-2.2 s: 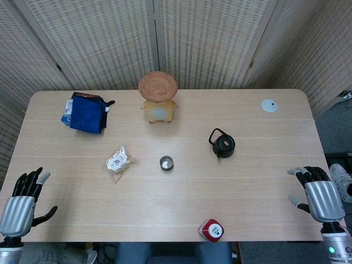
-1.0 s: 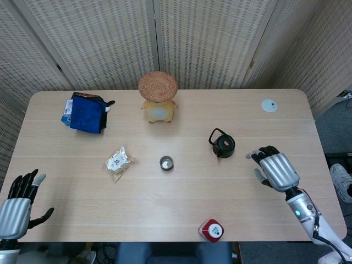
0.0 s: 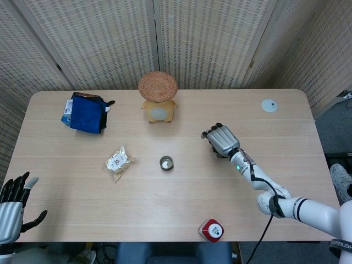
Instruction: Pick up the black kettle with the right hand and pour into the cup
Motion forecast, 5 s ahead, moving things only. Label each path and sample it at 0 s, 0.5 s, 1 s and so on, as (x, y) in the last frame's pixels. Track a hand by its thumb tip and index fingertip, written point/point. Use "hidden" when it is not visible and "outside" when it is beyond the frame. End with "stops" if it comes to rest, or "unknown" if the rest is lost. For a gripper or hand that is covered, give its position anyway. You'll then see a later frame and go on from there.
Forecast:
black kettle: (223, 145) (223, 145) (223, 145) (224, 145) (226, 146) (227, 147) (228, 147) (228, 147) (227, 148) (216, 150) (213, 150)
left robot hand: (46, 211)/(37, 178) (42, 212)/(33, 179) (40, 212)/(31, 179) (39, 212)/(29, 179) (39, 211)/(29, 179) (41, 211)/(31, 178) (41, 212)/(31, 179) (43, 212)/(34, 179) (42, 213)/(32, 180) (40, 215)/(29, 181) (39, 215)/(28, 182)
right robot hand: (213, 149)/(202, 137) (211, 152)/(198, 135) (212, 152)/(201, 134) (214, 151)/(204, 133) (223, 151)/(213, 133) (241, 155)/(230, 136) (253, 157)/(240, 135) (259, 159)/(247, 137) (256, 164)/(244, 143) (245, 168)/(233, 147) (245, 164)/(233, 144)

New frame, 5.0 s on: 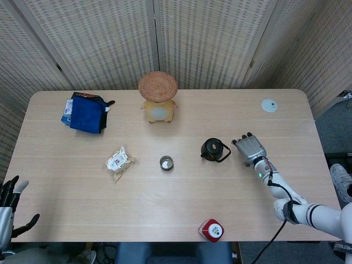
black kettle: (213, 150) (213, 150) (213, 150) (213, 150) (213, 150) (213, 150) (213, 150) (214, 151) (217, 152) (218, 153) (221, 159)
right robot hand: (245, 164)/(233, 144) (237, 164)/(226, 144) (222, 170)/(217, 147) (217, 169)/(214, 147) (215, 168)/(214, 147) (213, 170)/(213, 148) (216, 171)/(214, 148) (220, 174)/(217, 150) (226, 174)/(219, 151) (225, 168)/(218, 150) (215, 165)/(219, 154)

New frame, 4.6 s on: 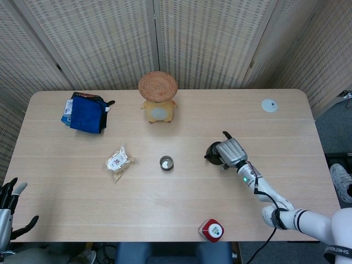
black kettle: (218, 153) (222, 161) (222, 164) (220, 164) (214, 160) (202, 156) (189, 152) (184, 149) (180, 147) (177, 145) (176, 144)
right robot hand: (224, 167)/(217, 150) (213, 165)/(220, 155) (213, 164)/(221, 157) (212, 162)/(220, 157) (205, 159)/(211, 154) (191, 155)/(197, 149) (177, 155)/(184, 148) (172, 156)/(178, 147) (169, 156)/(175, 146) (168, 156)/(172, 145) (168, 155)/(171, 144)

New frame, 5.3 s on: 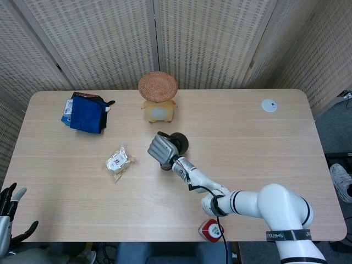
black kettle: (176, 144) (177, 143) (177, 142) (178, 142) (177, 144) (177, 146) (183, 147) (205, 149) (216, 154) stops
left robot hand: (37, 222)/(26, 189) (37, 221)/(26, 189) (38, 221)/(26, 188) (37, 221)/(26, 188) (37, 221)/(26, 188) (37, 222)/(25, 189) (41, 219)/(31, 186) (47, 218)/(37, 185) stops
right robot hand: (168, 155)/(171, 144) (168, 154)/(171, 144) (168, 153)/(172, 143) (168, 153)/(172, 143) (168, 155)/(172, 144) (168, 156)/(172, 145) (171, 151)/(177, 144) (194, 147)/(201, 143) (206, 151)/(213, 147) (209, 155)/(215, 149) (211, 160)/(216, 149)

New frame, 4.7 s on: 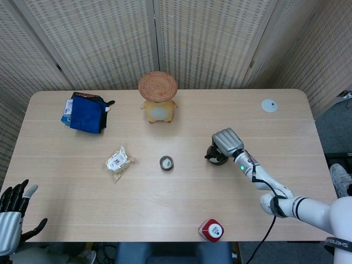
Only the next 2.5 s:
right robot hand: (211, 160)/(216, 148) (212, 161)/(216, 150) (213, 162)/(217, 151) (214, 164)/(217, 153) (214, 163)/(214, 147) (216, 158)/(212, 134)

